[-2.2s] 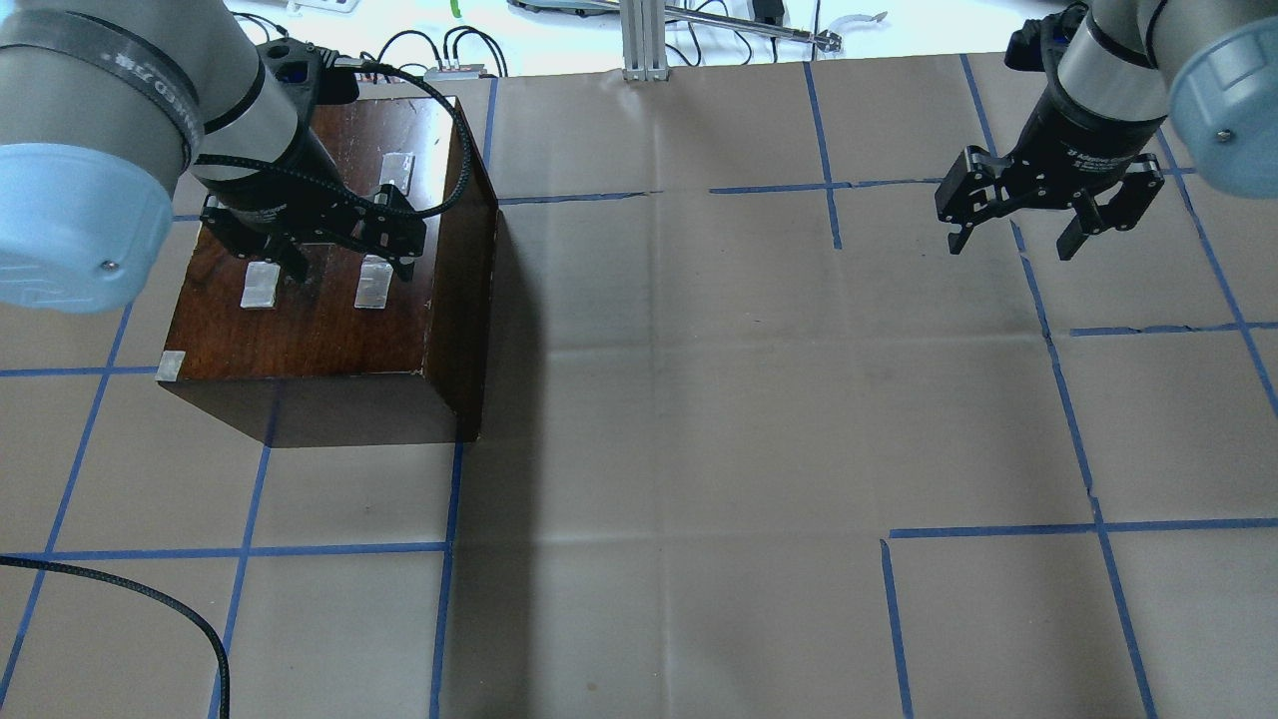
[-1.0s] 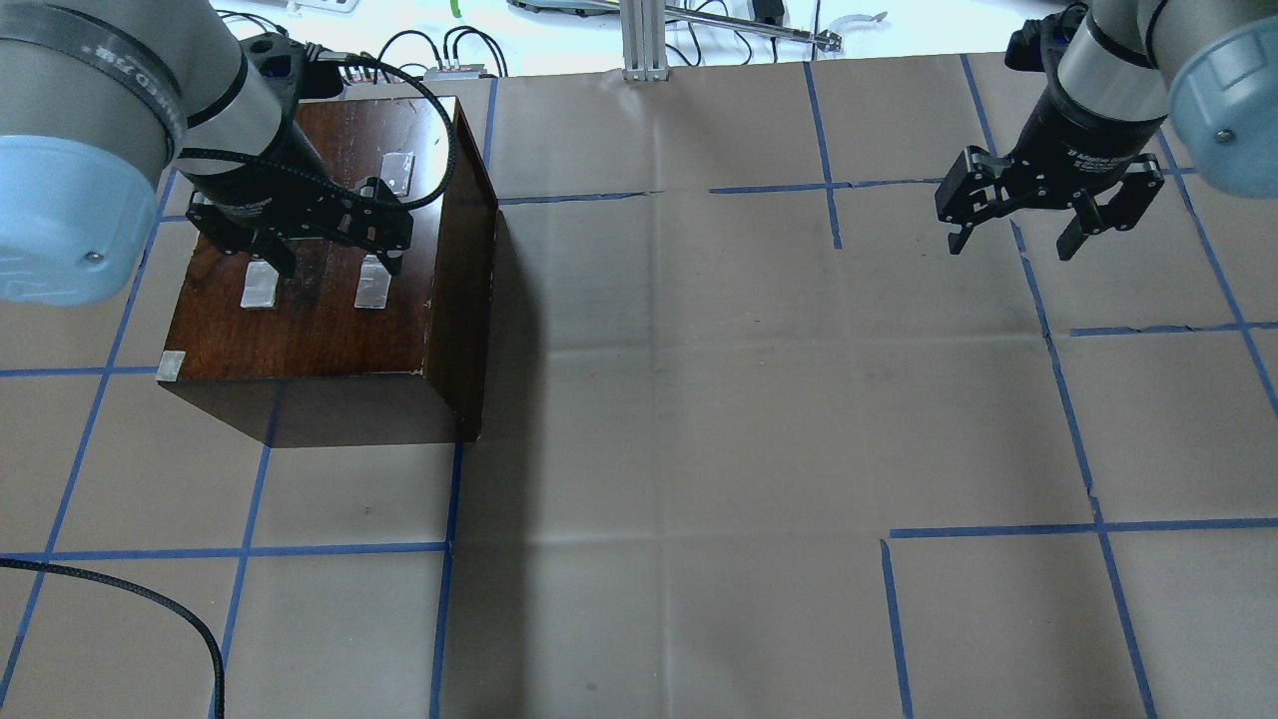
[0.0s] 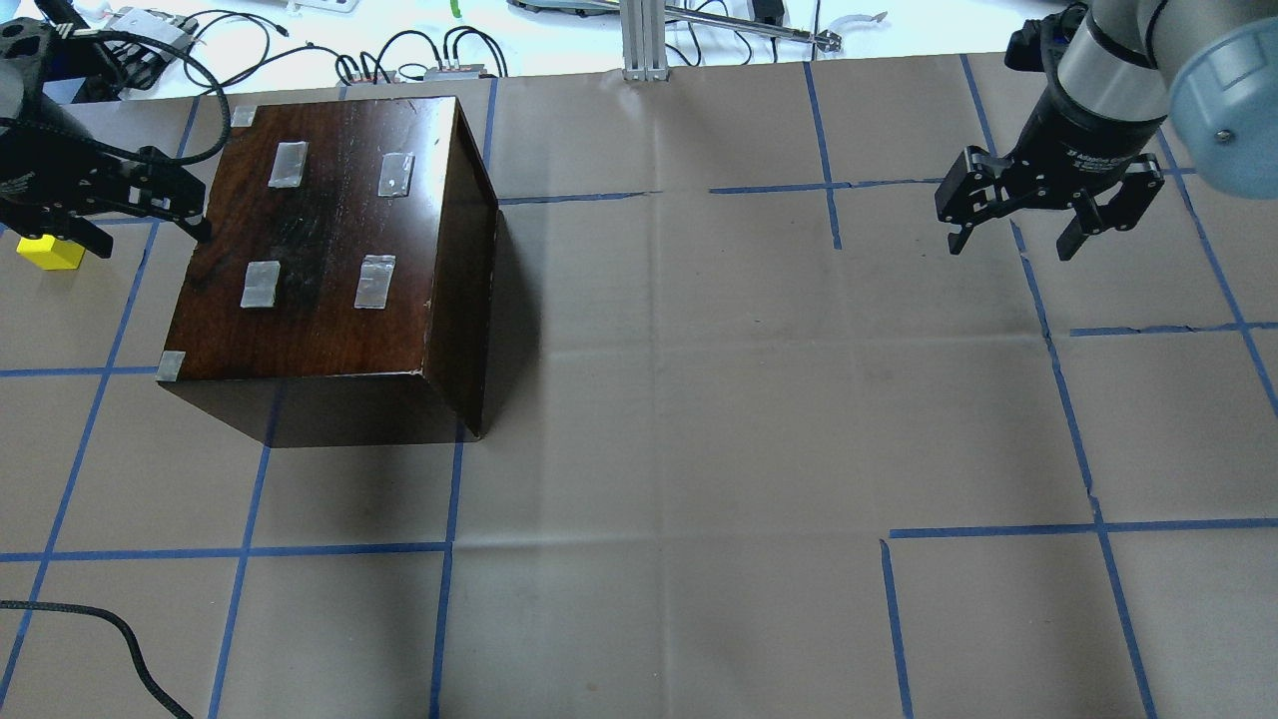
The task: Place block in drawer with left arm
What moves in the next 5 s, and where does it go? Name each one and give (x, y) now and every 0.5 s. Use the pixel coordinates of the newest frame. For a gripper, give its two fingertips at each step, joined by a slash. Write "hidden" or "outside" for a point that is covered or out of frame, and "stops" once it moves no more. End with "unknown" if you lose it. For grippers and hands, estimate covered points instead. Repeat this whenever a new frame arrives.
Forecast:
robot's left gripper: (111, 249)/(203, 235) (67, 259)/(146, 240) (62, 269)/(129, 245) (96, 289)/(157, 268) (126, 303)/(182, 286) (138, 299)/(192, 283) (152, 297)/(204, 282) (168, 297)/(219, 283) (162, 296)/(213, 282) (143, 291)/(195, 278) (132, 287)/(184, 275)

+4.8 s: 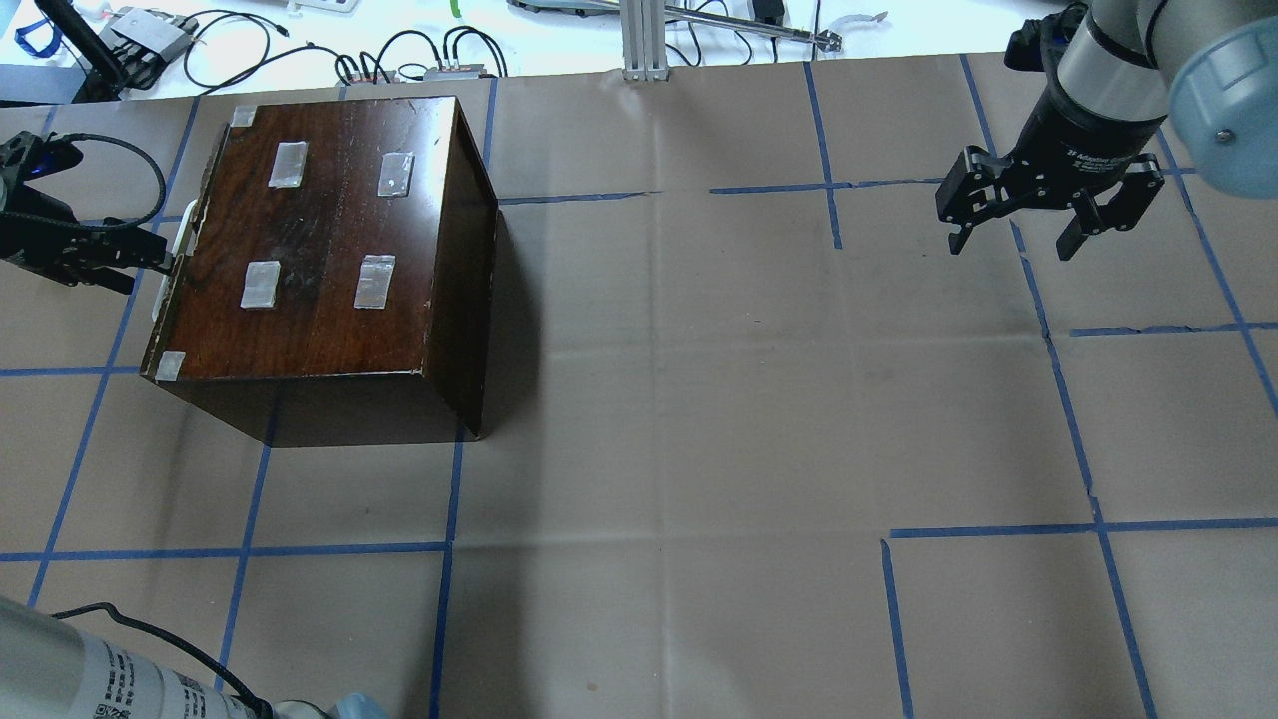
wooden drawer: (264, 266) (244, 266) (217, 268) (199, 270) (182, 270) stops
robot's left gripper: (136, 288)/(187, 275) (117, 291)/(169, 278) (91, 281)/(142, 268) (68, 286)/(121, 272) (37, 279)/(93, 265) outside/(61, 247) outside/(13, 229) outside outside outside/(39, 221) (22, 248)/(72, 246)

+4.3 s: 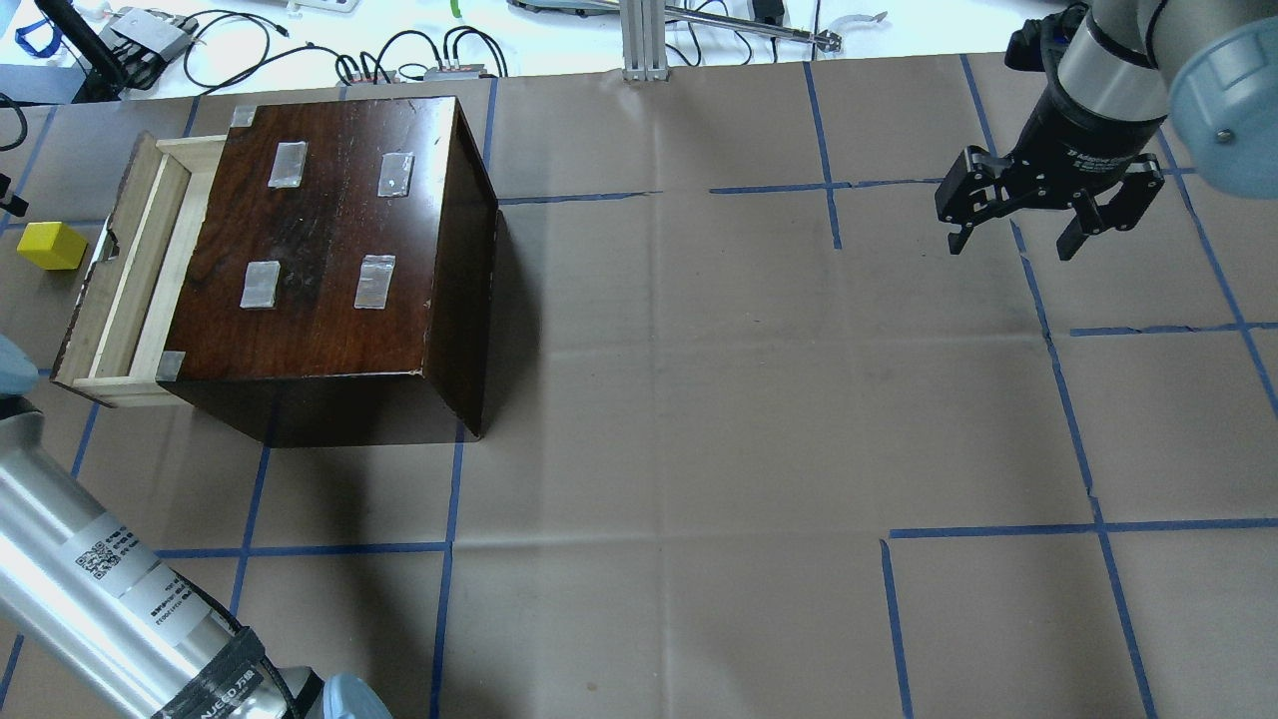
yellow block: (54, 246) (48, 242) (42, 237) (36, 234) hidden hidden (10, 220) (55, 242) (95, 265) (135, 289) (150, 299)
robot's left gripper: outside/(24, 210) (15, 243)/(65, 240) (33, 253)/(74, 251) (22, 236)/(52, 235) outside/(9, 217) outside outside/(3, 223) (50, 249)/(97, 240) (114, 275)/(159, 267) (142, 298)/(185, 290) (143, 300)/(188, 293)

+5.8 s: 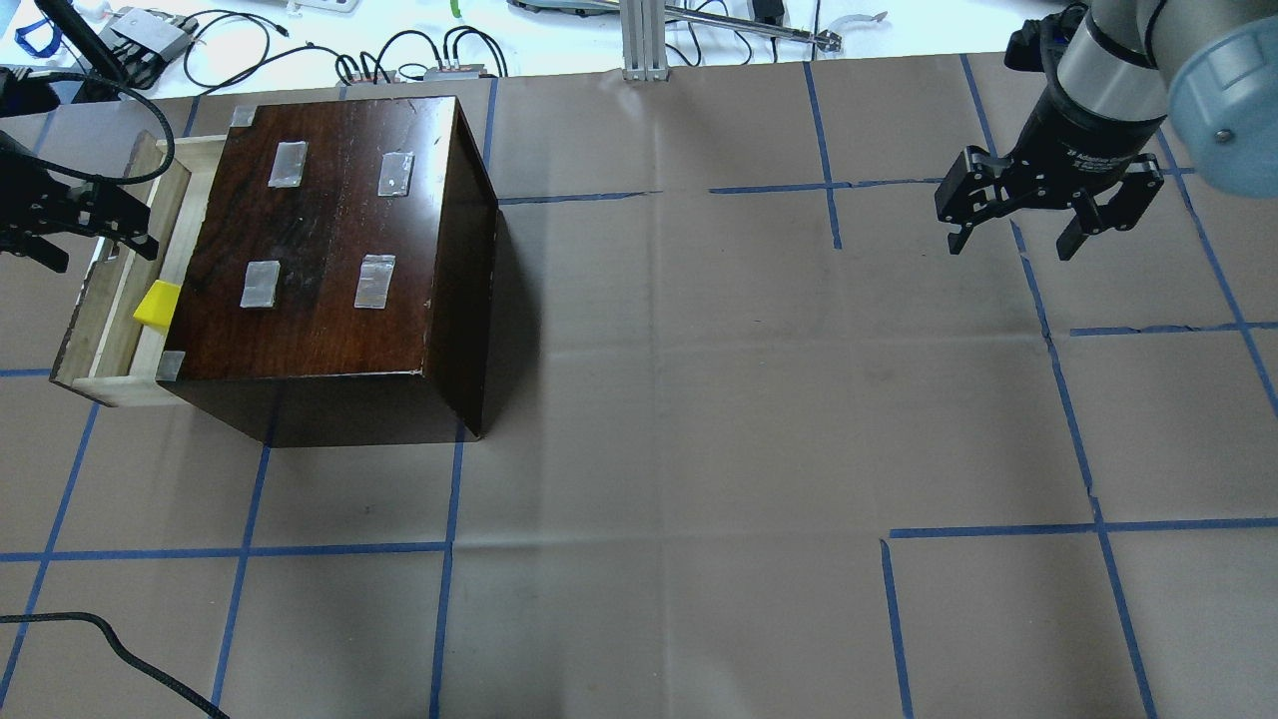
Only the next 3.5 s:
robot's left gripper: (70, 265)/(153, 253) (103, 246)/(196, 226) (209, 260)/(307, 244) (279, 276)/(378, 269) (304, 282)/(403, 279) stops

